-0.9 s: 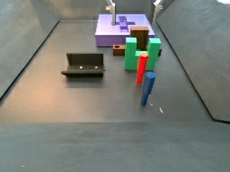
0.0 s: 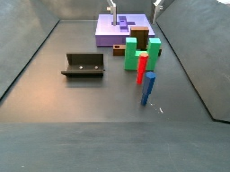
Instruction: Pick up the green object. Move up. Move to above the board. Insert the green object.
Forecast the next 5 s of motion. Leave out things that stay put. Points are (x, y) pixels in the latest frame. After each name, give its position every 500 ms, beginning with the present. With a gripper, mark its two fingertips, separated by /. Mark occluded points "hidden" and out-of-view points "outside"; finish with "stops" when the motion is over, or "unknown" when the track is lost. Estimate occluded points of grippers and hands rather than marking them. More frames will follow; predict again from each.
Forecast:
green U-shaped block: (142, 55) (142, 55) (142, 55) (142, 55) (142, 55) (142, 55) (142, 55) (139, 54) (137, 53) stops
gripper: (115, 23)/(149, 22) (115, 23)/(149, 23) (115, 25)/(147, 24) (107, 36)/(135, 35) (110, 39)/(137, 38) (111, 45)/(137, 44) (112, 49)/(137, 48) (112, 49)/(138, 49) (118, 49)/(129, 49) stops

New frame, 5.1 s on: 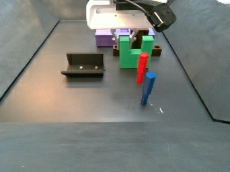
green U-shaped block: (136, 52) (138, 40) (143, 2) hidden hidden hidden hidden (124, 4) (125, 8) (123, 11) (124, 11)
gripper: (117, 48)/(129, 48) (118, 33)/(130, 33) outside outside outside outside outside outside (110, 0)/(119, 1) (109, 5)/(118, 6) (110, 5)/(119, 6)

